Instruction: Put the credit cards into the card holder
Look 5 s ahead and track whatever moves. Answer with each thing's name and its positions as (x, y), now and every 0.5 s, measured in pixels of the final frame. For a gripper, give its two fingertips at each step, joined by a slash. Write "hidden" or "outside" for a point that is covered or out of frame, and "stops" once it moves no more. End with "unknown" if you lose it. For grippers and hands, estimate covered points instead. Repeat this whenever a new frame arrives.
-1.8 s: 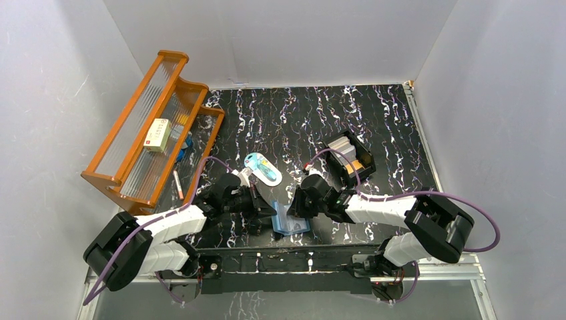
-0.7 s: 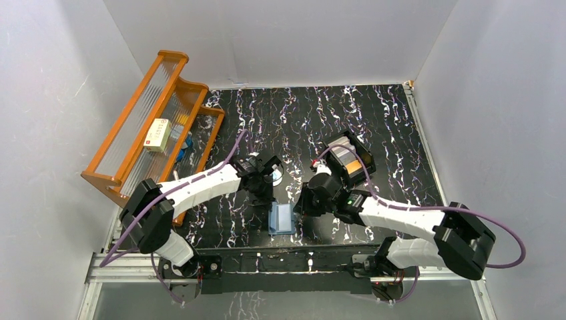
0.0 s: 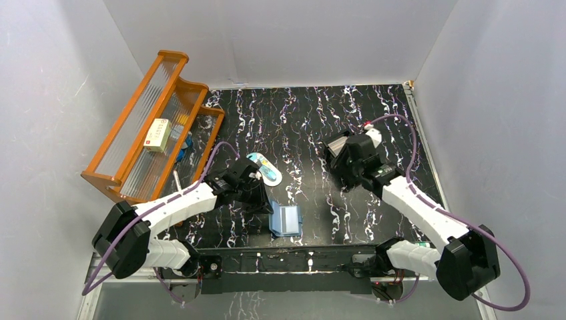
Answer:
robot's right gripper: (333, 162)/(339, 165) (348, 149)/(359, 160) (343, 141)/(353, 155) (343, 147)/(350, 159) (346, 149)/(348, 153) (348, 149)/(350, 152) (351, 155)/(352, 156) (353, 157)/(354, 158) (352, 159)/(352, 160) (350, 152)/(351, 154) (351, 151)/(351, 151)

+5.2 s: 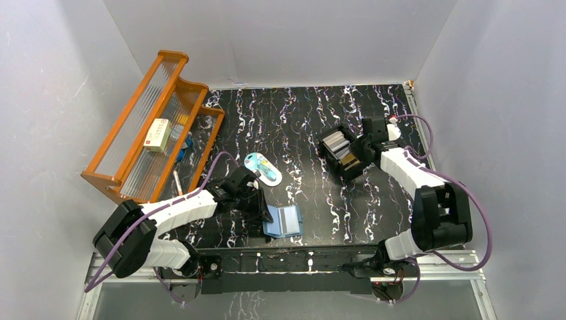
grey credit card with black stripe: (346, 155) (340, 160) (332, 166) (318, 187) (305, 206) (297, 216) (295, 217) (294, 219) stops
robot's right gripper: (352, 150)/(352, 150) (352, 148)/(352, 148) (334, 161)/(334, 161) (317, 188)/(317, 188) (306, 209)/(306, 209) (296, 209)/(296, 209) (293, 212)/(293, 212) stops

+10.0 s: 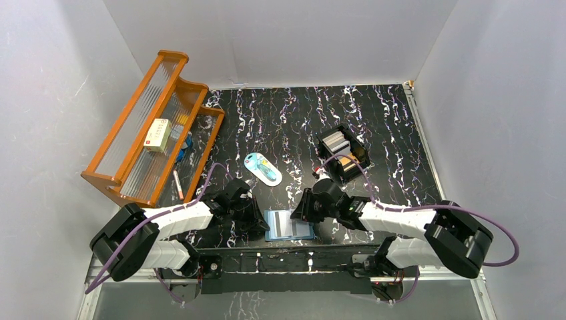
blue card holder: (289, 225) (289, 225) (285, 224) (280, 223) (276, 223) (273, 223) (271, 223) stops
robot's left gripper: (267, 228)/(268, 228) (267, 228)/(268, 228) (266, 228)/(267, 228) (259, 225)/(260, 225) (254, 225)/(255, 224) (253, 225)/(254, 225) stops
robot's right gripper: (291, 216)/(296, 217) (286, 219)/(291, 220) (283, 221)/(287, 222) (288, 212)/(293, 208) (298, 226)/(299, 219) (295, 226)/(295, 220) (292, 222)/(292, 220) (288, 215)/(288, 215) (299, 208)/(299, 208) (291, 198)/(294, 198) (291, 212)/(297, 212)

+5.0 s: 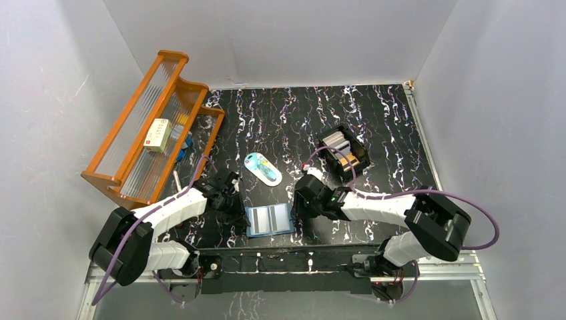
robot's left gripper: (249, 225)/(250, 224) (249, 225)/(250, 224) (250, 224)/(251, 224) (252, 224)/(253, 224) (253, 224)/(254, 224) (252, 226)/(253, 226) (251, 227)/(252, 226) (249, 226)/(254, 224) (264, 213)/(269, 209) (275, 216)/(280, 213) (247, 214)/(252, 211)
robot's right gripper: (292, 212)/(298, 212) (289, 214)/(295, 214) (298, 213)/(298, 213) (301, 216)/(301, 216) (292, 208)/(292, 208) (287, 211)/(287, 211) (287, 203)/(289, 205) (298, 212)/(307, 213) (299, 212)/(308, 212) (300, 209)/(310, 210) (291, 213)/(304, 214)

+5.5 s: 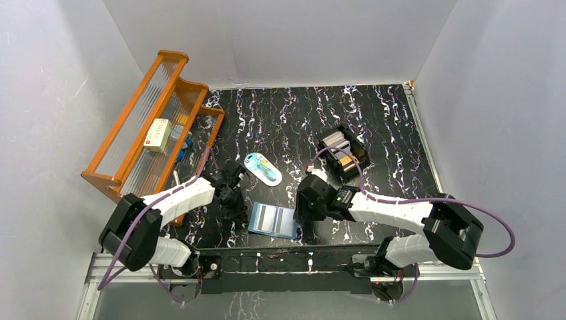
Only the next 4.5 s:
blue card holder: (273, 220) (287, 219) (295, 219) (295, 219) (295, 219) (294, 220) (272, 222) (266, 222) stops
grey credit card with black stripe: (284, 221) (294, 220) (298, 220) hidden hidden hidden hidden hidden hidden hidden
robot's left gripper: (243, 221)/(247, 220) (266, 217)/(269, 215) (281, 216)/(285, 214) (284, 217)/(287, 216) (283, 213)/(289, 211) (280, 211)/(285, 210) (261, 213)/(265, 211) (260, 216)/(264, 214) (259, 221)/(263, 219) (255, 222)/(260, 220)
robot's right gripper: (295, 216)/(305, 217) (300, 217)/(306, 217) (304, 213)/(315, 214) (300, 215)/(314, 216) (304, 205)/(314, 203) (304, 218)/(312, 217) (273, 222)/(282, 217) (277, 224)/(283, 215) (275, 232)/(280, 221) (273, 224)/(274, 221)

